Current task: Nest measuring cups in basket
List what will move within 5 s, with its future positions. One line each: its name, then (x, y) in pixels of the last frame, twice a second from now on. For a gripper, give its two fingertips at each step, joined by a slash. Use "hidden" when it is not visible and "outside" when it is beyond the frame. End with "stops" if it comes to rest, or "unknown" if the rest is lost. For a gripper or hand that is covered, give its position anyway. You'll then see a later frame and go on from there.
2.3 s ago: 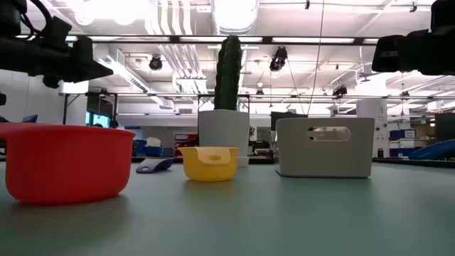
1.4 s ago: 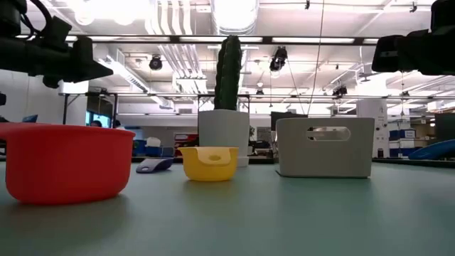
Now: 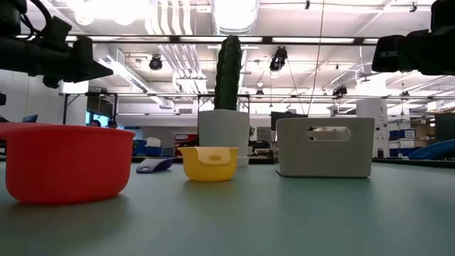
robot's left gripper: (113, 73)/(113, 73) (113, 73)/(113, 73) (114, 70)/(114, 70) (118, 39)/(118, 39) (137, 27)/(137, 27) (138, 34)/(138, 34) (105, 19)/(105, 19) (53, 7)/(53, 7) (61, 42)/(41, 25) (91, 52)/(70, 40) (112, 82)/(89, 74)
robot's right gripper: (405, 45)/(405, 45) (386, 22)/(386, 22) (368, 17)/(368, 17) outside outside outside outside outside stops

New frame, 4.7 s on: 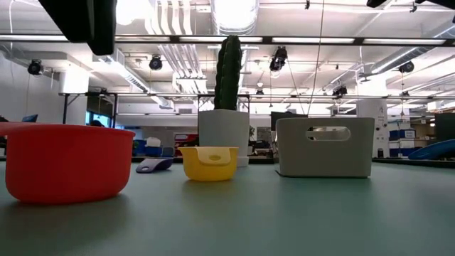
red measuring cup: (65, 163) (65, 163) (65, 163) (69, 162) (83, 161) (60, 112) (28, 52) (2, 4) hidden hidden hidden
robot's left gripper: (101, 55)/(82, 42) (119, 86)/(99, 81) (104, 123)/(88, 131) (93, 152)/(84, 159) (89, 152)/(88, 153) (104, 87)/(104, 87) outside outside outside outside outside

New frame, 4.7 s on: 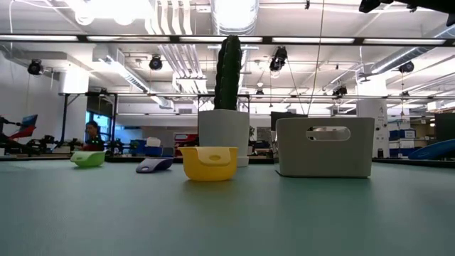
robot's left gripper: outside outside outside (1, 26)/outside (111, 18)/(109, 8) (156, 23)/(158, 16) (187, 32)/(192, 24) (208, 51)/(213, 45) (240, 15)/(246, 6) outside outside

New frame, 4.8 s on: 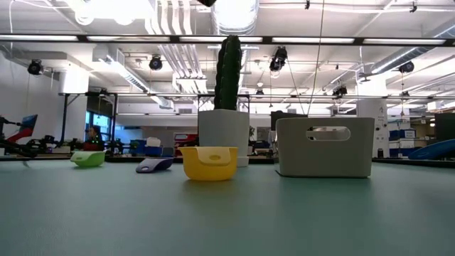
blue measuring cup: (438, 150) (438, 150) (438, 150) (438, 150) (438, 150) (438, 150) (438, 150) (439, 161) (437, 157) (435, 152) (379, 114)
robot's left gripper: outside outside outside outside outside outside outside outside outside outside (451, 65)/(451, 65)

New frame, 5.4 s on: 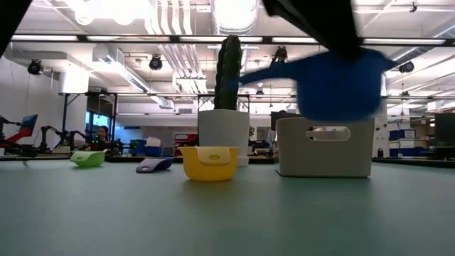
blue measuring cup: (333, 83) (205, 22) (106, 15) (2, 39) hidden hidden hidden hidden hidden hidden hidden
robot's left gripper: (340, 52)/(340, 52) outside outside outside outside outside outside outside outside outside outside

